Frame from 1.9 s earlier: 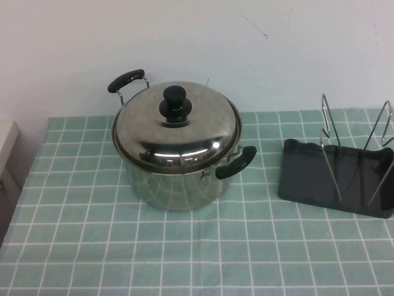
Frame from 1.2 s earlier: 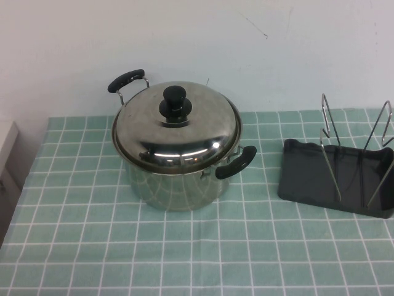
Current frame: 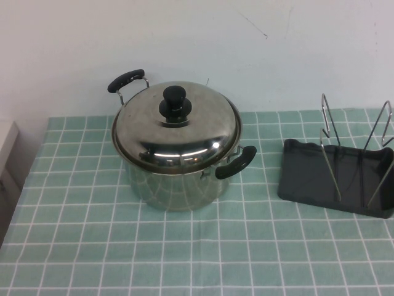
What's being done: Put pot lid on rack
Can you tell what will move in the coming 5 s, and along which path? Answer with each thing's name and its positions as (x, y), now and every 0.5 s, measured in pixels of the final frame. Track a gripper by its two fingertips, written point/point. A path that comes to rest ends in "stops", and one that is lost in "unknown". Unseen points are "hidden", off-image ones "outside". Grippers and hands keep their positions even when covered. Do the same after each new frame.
steel pot lid with black knob: (177, 126) (177, 126) (177, 126) (177, 126) (177, 126) (177, 126) (184, 105) (232, 100) (334, 122) (364, 107) (384, 136)
left gripper: outside outside (18, 126)/(17, 94) (67, 121)/(65, 94) (129, 113)/(124, 93) (191, 106)/(184, 92) (200, 80)/(186, 62) (244, 65)/(229, 35) (363, 78)/(357, 29) outside outside

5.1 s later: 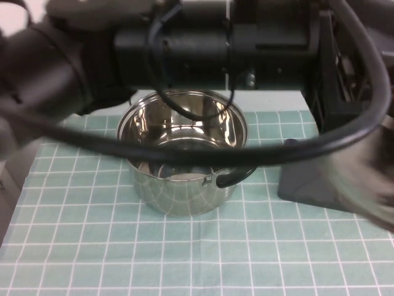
steel pot lid with black knob: (388, 145) (390, 149) hidden (390, 89) (374, 100) (363, 114) (359, 129) stops
left gripper: outside outside (357, 120)/(332, 95) (280, 112)/(270, 98) (243, 97)/(244, 84) (232, 101)/(236, 88) (223, 119)/(226, 107) (62, 108)/(84, 65) outside outside outside
right gripper: outside outside outside outside (344, 115)/(363, 108) (336, 123)/(358, 115) (323, 136)/(350, 127) (358, 86)/(389, 58) outside outside outside

